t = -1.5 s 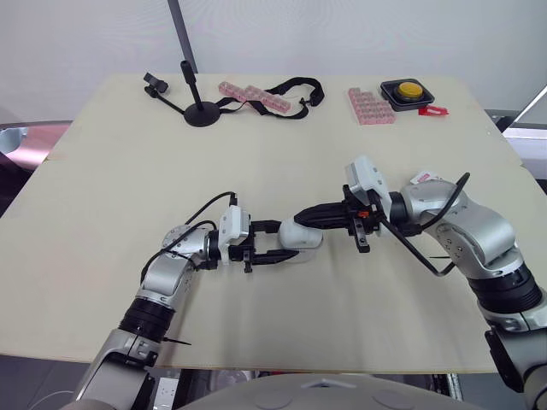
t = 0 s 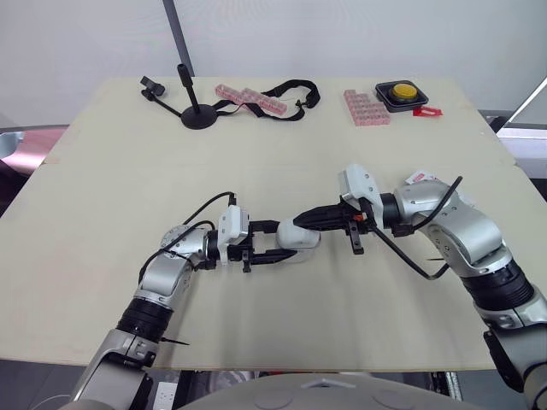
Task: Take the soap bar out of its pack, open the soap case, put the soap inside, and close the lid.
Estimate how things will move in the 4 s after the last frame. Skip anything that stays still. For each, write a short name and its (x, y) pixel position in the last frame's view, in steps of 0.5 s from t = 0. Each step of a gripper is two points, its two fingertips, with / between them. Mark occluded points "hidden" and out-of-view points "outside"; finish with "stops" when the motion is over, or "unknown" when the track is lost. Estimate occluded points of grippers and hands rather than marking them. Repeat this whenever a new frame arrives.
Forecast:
white soap case: (297, 239) (297, 237) (296, 236) (296, 235) (294, 242) (290, 253) (289, 255) (284, 254) (284, 255)
left gripper: (298, 252)/(293, 227) (298, 250)/(293, 225) (297, 248)/(292, 224) (297, 247)/(291, 224) (295, 247)/(290, 233) (293, 248)/(289, 248) (296, 249)/(290, 251) (278, 250)/(266, 240) (249, 237)/(230, 217)
right gripper: (293, 220)/(293, 223) (318, 206)/(318, 209) (336, 208)/(336, 222) (343, 218)/(344, 257) (344, 226)/(346, 275) (341, 232)/(344, 282) (338, 233)/(341, 282) (338, 229)/(340, 275) (349, 222)/(342, 261)

